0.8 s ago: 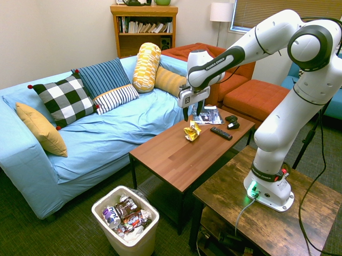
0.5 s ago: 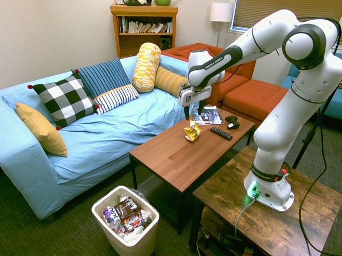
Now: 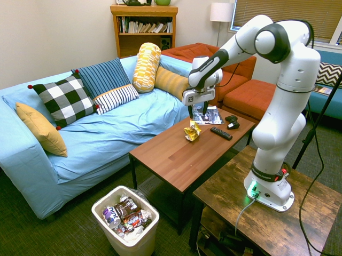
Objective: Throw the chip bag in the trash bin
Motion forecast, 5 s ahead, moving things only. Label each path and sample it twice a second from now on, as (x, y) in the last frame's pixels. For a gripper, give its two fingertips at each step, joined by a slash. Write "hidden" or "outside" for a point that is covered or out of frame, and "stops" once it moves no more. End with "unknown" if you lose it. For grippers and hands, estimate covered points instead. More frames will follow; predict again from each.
yellow chip bag: (192, 131) (192, 131) (192, 132) (194, 132) (197, 132) (198, 128) (188, 122) (172, 125) (151, 148) (138, 169) (133, 185)
robot gripper: (191, 118)/(204, 115) (189, 125)/(201, 122) (187, 131)/(199, 128) (189, 134)/(199, 131) (193, 133)/(199, 131) (195, 129)/(198, 127) (186, 122)/(188, 121) (171, 125)/(173, 123) (149, 148)/(151, 146) (135, 168)/(139, 165) (129, 180)/(136, 177)

